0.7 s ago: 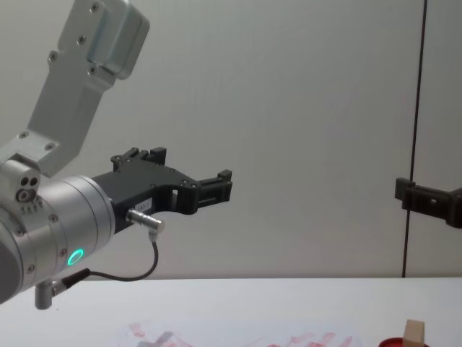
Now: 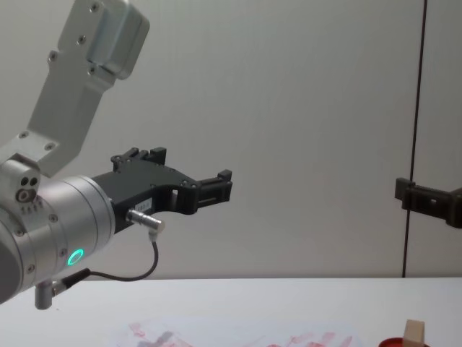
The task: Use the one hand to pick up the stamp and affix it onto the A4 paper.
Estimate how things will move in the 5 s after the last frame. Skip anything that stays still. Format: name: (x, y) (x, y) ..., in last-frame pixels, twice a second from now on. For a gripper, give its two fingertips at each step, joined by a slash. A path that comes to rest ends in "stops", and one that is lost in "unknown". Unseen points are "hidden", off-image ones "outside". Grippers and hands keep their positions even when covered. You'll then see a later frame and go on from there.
wooden stamp: (414, 336) (414, 336) (414, 336) (414, 336) (414, 336) (414, 336) (414, 336) (412, 336) (406, 335) (396, 314) (383, 279)
right gripper: (401, 189)/(461, 176) (412, 220)/(461, 207) (424, 251)/(461, 238) (427, 285)/(461, 273) (401, 328)/(461, 316) (386, 345)/(457, 334) (380, 346)/(446, 336) (379, 345)/(431, 336) (389, 343)/(418, 337) (384, 321)/(404, 316) (369, 285)/(389, 279)

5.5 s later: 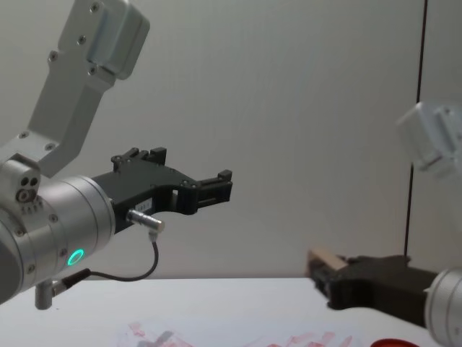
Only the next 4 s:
wooden stamp: (326, 264) hidden hidden hidden hidden hidden (394, 291) (405, 313) (403, 334)
right gripper: (314, 270)/(335, 264) outside outside outside outside outside (385, 298)/(405, 292) (395, 321)/(416, 315) (386, 343)/(422, 331)

